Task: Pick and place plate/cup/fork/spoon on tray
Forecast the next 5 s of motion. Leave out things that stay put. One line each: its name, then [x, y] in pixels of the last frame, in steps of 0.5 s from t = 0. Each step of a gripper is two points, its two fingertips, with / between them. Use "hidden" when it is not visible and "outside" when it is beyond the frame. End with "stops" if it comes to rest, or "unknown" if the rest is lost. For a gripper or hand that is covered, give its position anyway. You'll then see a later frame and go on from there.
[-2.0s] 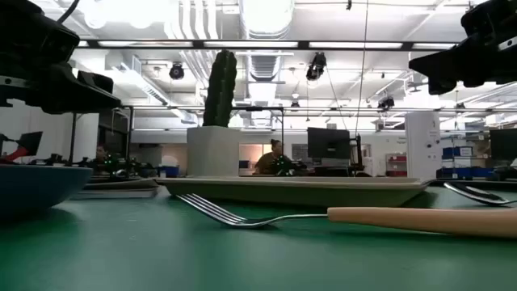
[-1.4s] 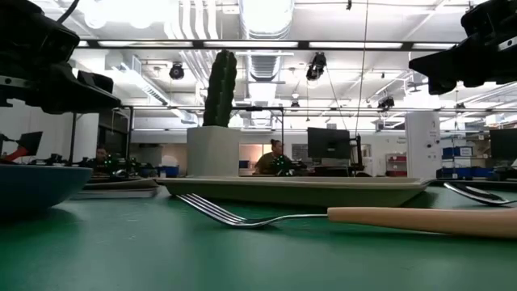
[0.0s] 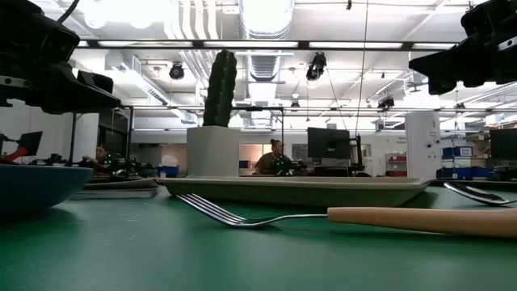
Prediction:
robot's left gripper: [111, 103]/[111, 103] [111, 103]/[111, 103] [112, 102]/[112, 102] [121, 40]/[121, 40] outside outside outside outside stops
robot's right gripper: [411, 80]/[411, 80] [411, 80]/[411, 80] [411, 80]/[411, 80] [410, 75]/[410, 75] [408, 27]/[408, 27] [387, 25]/[387, 25] [412, 27]/[412, 27] outside outside outside outside

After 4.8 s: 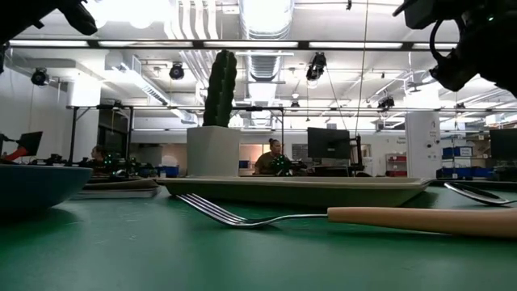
light blue cup: hidden [511, 125] [422, 131] [334, 137] [305, 147] [296, 156] [293, 161] stops
robot's right gripper: outside outside [420, 60]/[420, 61] [333, 109]/[333, 109] [305, 136]/[305, 136] [302, 137]/[302, 137] [299, 144]/[298, 144] [296, 129]/[297, 128] [259, 53]/[260, 56] [183, 4]/[186, 13] [137, 32]/[144, 41]

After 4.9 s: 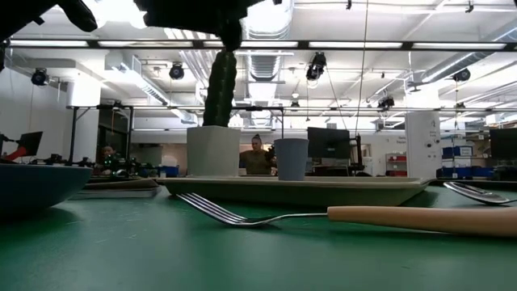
blue plate: [36, 190] [36, 190] [36, 190] [39, 191] [43, 192] [81, 130] [119, 68] [181, 61] [260, 129] [293, 166] [296, 174]
robot's right gripper: [140, 12]/[147, 22] [97, 129]/[107, 131] [63, 156]/[87, 156] [79, 172]/[106, 171] [77, 181]/[90, 183] [65, 164]/[66, 164] [104, 65]/[104, 65] [230, 70]/[230, 70] [307, 127]/[307, 127] [329, 161]/[329, 161] [329, 166]/[335, 168]

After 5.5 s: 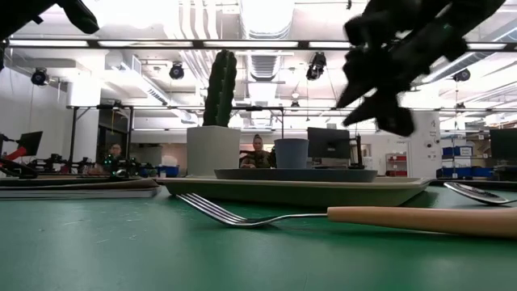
spoon with wooden handle: [482, 195] [482, 195] [482, 195] [482, 195] [482, 195] [482, 195] [478, 163] [447, 124] [411, 167] [403, 175] [403, 173]
robot's right gripper: [340, 109]/[345, 121] [461, 125]/[468, 131] [501, 157]/[510, 156] [502, 184]/[511, 180] outside outside outside [420, 128]/[420, 128] [364, 145]/[364, 145] [386, 149]/[386, 149] [403, 179]/[408, 177]

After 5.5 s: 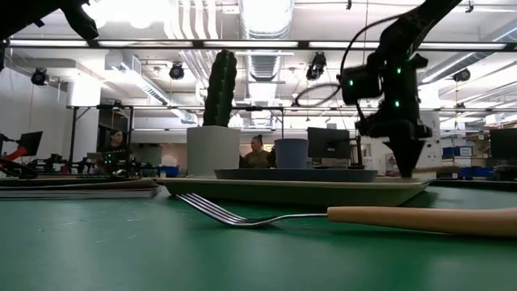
spoon with wooden handle: [402, 171] [370, 86] [340, 19] [311, 5] [272, 4] [253, 9] [250, 18] [230, 53] [208, 183] stops
robot's left gripper: outside outside outside outside outside outside outside outside outside [219, 70]/[219, 70] [202, 121]/[202, 121]
robot's right gripper: [405, 176]/[406, 176] [348, 82]/[349, 84] outside outside outside outside outside outside/[214, 7] [235, 69]/[235, 71] [288, 72]/[288, 72] [322, 70]/[322, 70]

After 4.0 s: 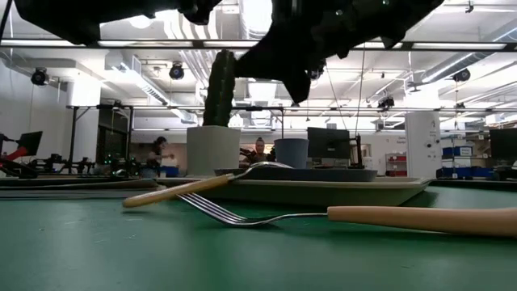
spoon with wooden handle: [208, 183] [208, 184] [208, 185] [208, 185] [208, 185] [217, 161] hidden hidden hidden [235, 6] [238, 7]
robot's left gripper: outside [219, 70]/[219, 70] [202, 121]/[202, 121] [194, 140]/[194, 140] [197, 181]/[197, 188] [195, 179]/[195, 181] [224, 26]/[224, 25] outside outside outside outside
robot's right gripper: [235, 69]/[235, 71] [288, 72]/[288, 72] [322, 70]/[322, 70] [347, 69]/[347, 70] [350, 73]/[350, 73] [351, 74]/[351, 75] [341, 25]/[341, 26] outside outside outside outside

